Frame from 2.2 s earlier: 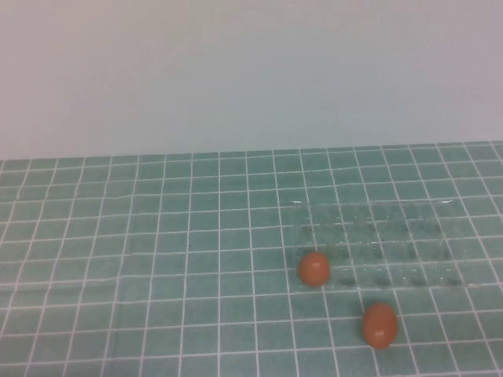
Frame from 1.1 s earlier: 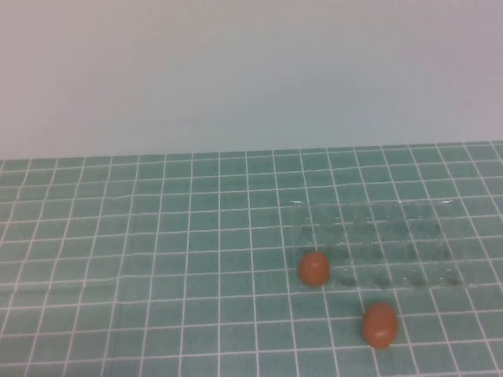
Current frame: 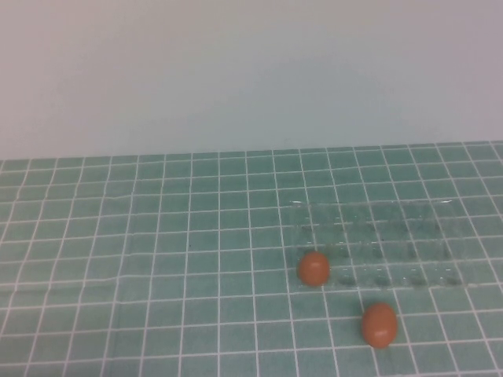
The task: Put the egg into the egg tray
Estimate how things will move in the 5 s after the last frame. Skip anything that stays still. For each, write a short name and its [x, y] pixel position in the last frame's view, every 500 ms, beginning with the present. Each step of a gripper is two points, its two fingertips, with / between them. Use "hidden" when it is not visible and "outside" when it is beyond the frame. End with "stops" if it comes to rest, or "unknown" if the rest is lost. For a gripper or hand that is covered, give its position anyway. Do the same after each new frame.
brown egg: [380, 325] [380, 325] [380, 325] [380, 325] [380, 325] [380, 325] [385, 318] [373, 267] [365, 173] [367, 175] [358, 193]
robot's right gripper: outside outside [414, 304]/[436, 301] [372, 321]/[410, 319] [362, 316]/[399, 318] [360, 315]/[395, 315] [371, 317]/[400, 313] [351, 256]/[378, 248] [355, 166]/[381, 152] [359, 176]/[385, 162] [350, 190]/[375, 175]

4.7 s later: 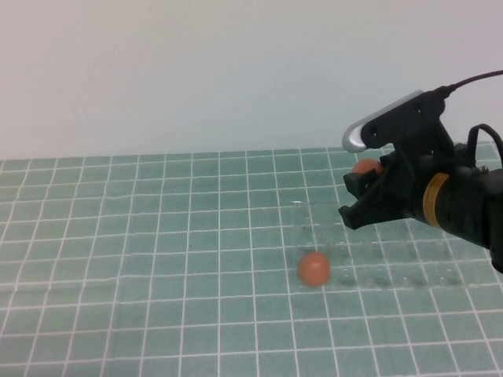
brown egg: [368, 175] [351, 205] [355, 219] [347, 240] [352, 249] [351, 256] [351, 260] [351, 263] [352, 267] stops
robot's right gripper: [354, 177]/[380, 162] [341, 207]/[364, 192] [343, 223]/[366, 207] [338, 242]/[360, 226] [341, 252]/[363, 237] [339, 263]/[360, 249] [339, 263]/[360, 249] [337, 264]/[362, 248] [337, 264]/[368, 245] [367, 243]/[371, 240] [436, 238]/[436, 238]

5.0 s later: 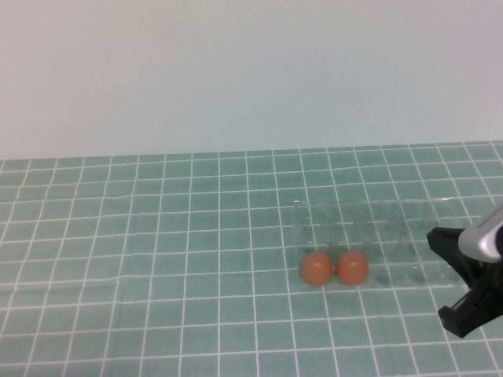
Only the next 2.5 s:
robot's right gripper: [436, 238]/[436, 238] [463, 191]/[463, 190] outside outside outside outside

